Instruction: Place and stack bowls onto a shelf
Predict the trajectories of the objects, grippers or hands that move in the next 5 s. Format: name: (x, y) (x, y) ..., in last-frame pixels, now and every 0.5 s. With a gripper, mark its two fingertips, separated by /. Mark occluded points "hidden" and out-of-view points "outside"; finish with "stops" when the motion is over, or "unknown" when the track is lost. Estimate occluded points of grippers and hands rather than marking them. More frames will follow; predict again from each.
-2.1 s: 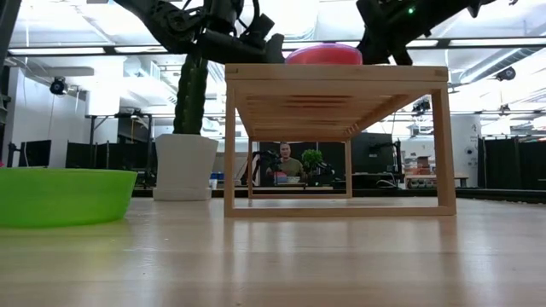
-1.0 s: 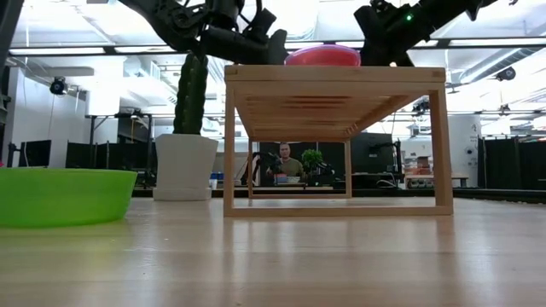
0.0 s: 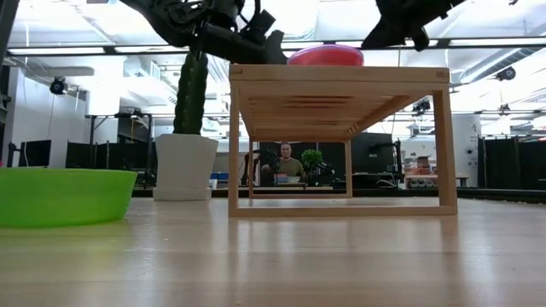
green bowl: (49, 197) (49, 197) (49, 197) (49, 197) (67, 176) (156, 73) (251, 5) (305, 18) (332, 27) (339, 49) (340, 52)
pink bowl: (326, 60) (326, 60) (326, 60) (326, 60) (326, 60) (326, 60) (339, 58) stops
wooden shelf: (341, 139) (341, 139) (341, 139) (341, 139) (341, 139) (341, 139) (363, 138) stops
robot's left gripper: (300, 69)/(300, 69) (253, 40)/(253, 40) (110, 76)/(110, 76) (41, 168)/(8, 162) (10, 212)/(2, 213) (100, 85)/(100, 85) outside (289, 12)/(289, 12) (314, 24)/(313, 24) (314, 22)/(307, 21) (251, 22)/(243, 10)
robot's right gripper: (361, 45)/(361, 45) (359, 21)/(359, 21) outside outside outside outside outside outside outside outside outside

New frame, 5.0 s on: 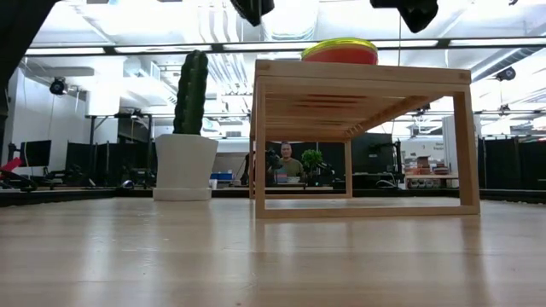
pale yellow bowl: hidden hidden hidden hidden hidden (3, 196) (3, 196) (5, 196) (11, 197) (65, 91) (217, 14)
robot's left gripper: (251, 22)/(243, 10) (156, 72)/(146, 59) outside outside outside outside (7, 31)/outside outside outside outside outside
robot's right gripper: outside outside outside outside outside outside outside outside outside (421, 3)/(421, 3) outside

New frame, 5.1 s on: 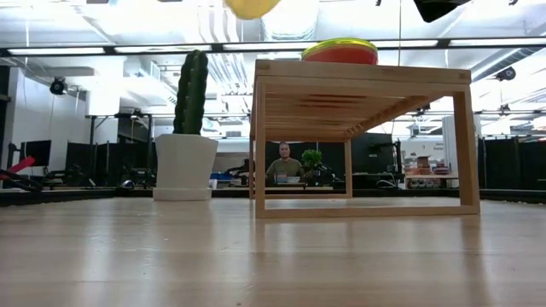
pale yellow bowl: (252, 2) (299, 1) (321, 12) (334, 27) (337, 41) (339, 47) stops
robot's left gripper: outside outside outside (333, 22)/(333, 22) (325, 23)/(324, 21) (267, 15)/(263, 9) (194, 21)/(188, 15) (151, 29)/(145, 22) (136, 52)/(131, 47) (139, 85)/(135, 82) (145, 85)/(143, 82)
robot's right gripper: outside outside outside outside outside outside (389, 20)/(389, 20) (433, 24)/(433, 24) (441, 40)/(441, 40) (439, 71)/(439, 71) (436, 79)/(436, 79)

